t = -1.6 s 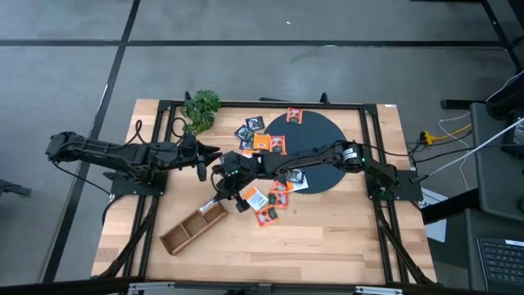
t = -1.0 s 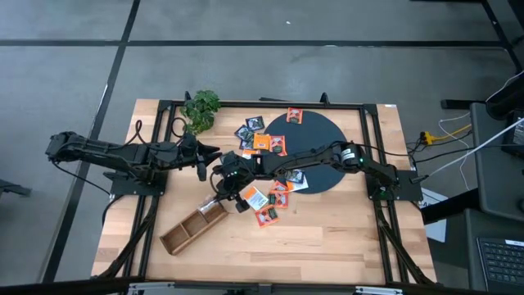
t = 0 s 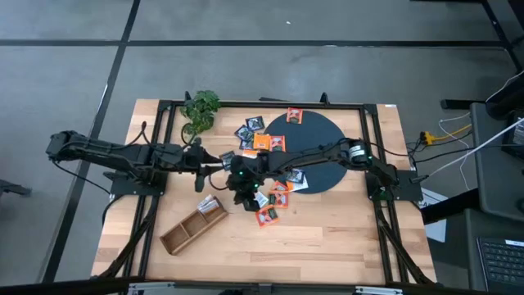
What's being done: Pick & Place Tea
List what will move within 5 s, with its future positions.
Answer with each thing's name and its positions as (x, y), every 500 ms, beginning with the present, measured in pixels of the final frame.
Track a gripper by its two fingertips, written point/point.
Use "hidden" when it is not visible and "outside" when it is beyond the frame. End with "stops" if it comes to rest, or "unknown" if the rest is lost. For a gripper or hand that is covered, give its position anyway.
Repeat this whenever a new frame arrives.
robot's left gripper: (224, 163)/(224, 168) (231, 171)/(231, 176) (242, 177)/(243, 182) (249, 188)/(248, 192) stops
robot's right gripper: (236, 205)/(236, 202) (251, 193)/(252, 189) (257, 199)/(258, 196) (265, 199)/(266, 196) (267, 203)/(268, 200) (271, 204)/(270, 201) (270, 205)/(269, 202) (271, 204)/(270, 201) (268, 199)/(267, 196) (265, 198)/(264, 195) (263, 197)/(263, 196)

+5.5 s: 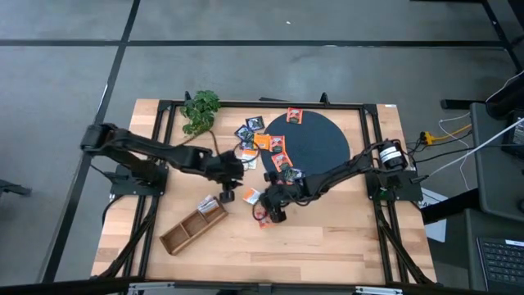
orange and white tea packet: (255, 197) (247, 202) (232, 209) (224, 210) (232, 208) (255, 211) (274, 193) (269, 184) (264, 174) (265, 171) (267, 168)
robot's left gripper: (243, 180)/(243, 185) (227, 174)/(227, 178) (217, 169)/(218, 173) (214, 174)/(215, 179) (219, 178)/(218, 182) (234, 191)/(233, 196) (254, 188)/(253, 191) (258, 166)/(259, 168) (260, 169)/(260, 170) stops
robot's right gripper: (259, 199)/(259, 199) (248, 205)/(248, 205) (238, 208)/(238, 208) (231, 204)/(231, 204) (246, 200)/(246, 200) (261, 206)/(261, 206) (281, 194)/(281, 194) (276, 185)/(276, 185) (270, 175)/(270, 175) (269, 173)/(268, 172) (280, 182)/(280, 176)

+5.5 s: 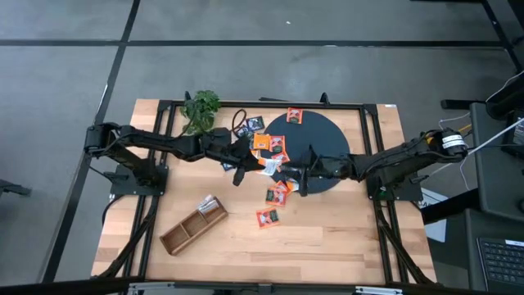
orange and white tea packet: (269, 166) (273, 157) (273, 155) (273, 156) (270, 163) (264, 167) (253, 175) (240, 189) (227, 203) (222, 206) (219, 206)
robot's left gripper: (265, 167)/(265, 167) (270, 158)/(270, 159) (271, 157)/(271, 158) (271, 157)/(271, 158) (269, 156)/(269, 161) (265, 166)/(264, 171) (261, 160)/(260, 164) (245, 142)/(244, 145) (228, 136)/(228, 139) (226, 138)/(226, 141) (224, 148)/(224, 150)
robot's right gripper: (280, 171)/(282, 164) (279, 169)/(279, 162) (279, 163)/(279, 156) (279, 159)/(279, 159) (275, 167)/(275, 167) (267, 170)/(267, 170) (266, 172)/(266, 172) (253, 188)/(253, 188) (233, 202)/(233, 202) (221, 204)/(221, 204) (224, 202)/(224, 202)

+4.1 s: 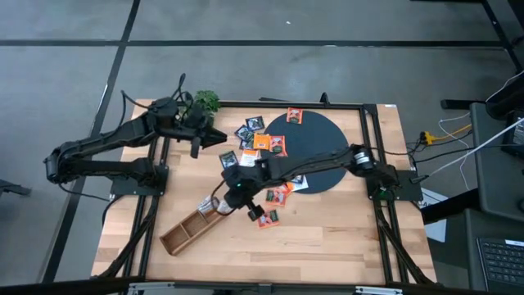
orange and white tea packet: (224, 206) (221, 206) (219, 206) (224, 201) (231, 181) (227, 176) (228, 175) (230, 176) (233, 178) (235, 177) (238, 175)
robot's left gripper: (227, 138)/(227, 140) (225, 138)/(226, 141) (223, 154)/(223, 156) (221, 164)/(221, 166) (222, 170)/(222, 174) (221, 167)/(222, 176) (220, 169)/(221, 171) (221, 172)/(221, 172) (227, 181)/(227, 181) (228, 179)/(228, 179) (232, 178)/(232, 178)
robot's right gripper: (230, 204)/(230, 204) (221, 203)/(221, 203) (226, 204)/(226, 204) (239, 200)/(239, 200) (237, 181)/(237, 181) (230, 173)/(230, 173) (230, 173)/(230, 172) (251, 180)/(251, 178) (265, 184)/(265, 182) (263, 176)/(263, 173) (248, 179)/(247, 168)

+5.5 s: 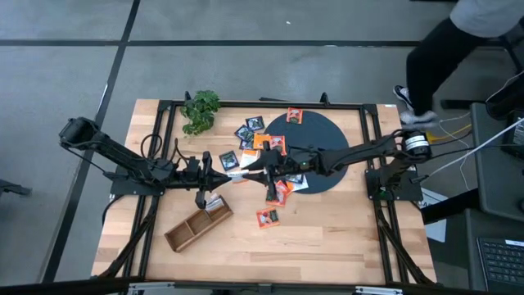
orange and white tea packet: (238, 176) (244, 177) (236, 193) (222, 208) (217, 209) (214, 208) stops
robot's left gripper: (232, 179)/(232, 179) (232, 175)/(232, 176) (225, 159)/(226, 166) stops
robot's right gripper: (242, 177)/(241, 171) (242, 181)/(242, 181) (240, 187)/(240, 187) (224, 211)/(224, 211) (217, 210)/(217, 209) (216, 208)/(216, 207) (215, 205)/(214, 201) stops

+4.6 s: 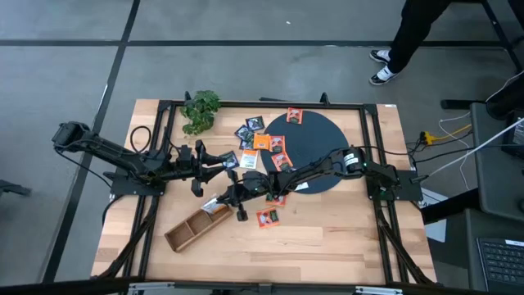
robot's left gripper: (227, 161)/(226, 167) (227, 161)/(226, 168) (226, 180)/(225, 186) (208, 212)/(207, 214) (198, 219)/(198, 219) (201, 214)/(201, 214) (202, 212)/(202, 212) (203, 207)/(203, 207) (203, 203)/(203, 203) (204, 202)/(204, 202) (212, 195)/(212, 195)
robot's right gripper: (216, 203)/(216, 202) (216, 200)/(215, 198) (222, 204)/(222, 203) (252, 202)/(252, 202) (254, 193)/(254, 193) (253, 192)/(253, 191) (253, 190)/(253, 189) (252, 189)/(252, 189) (252, 190)/(252, 188) (252, 189)/(252, 189) (259, 193)/(259, 191)

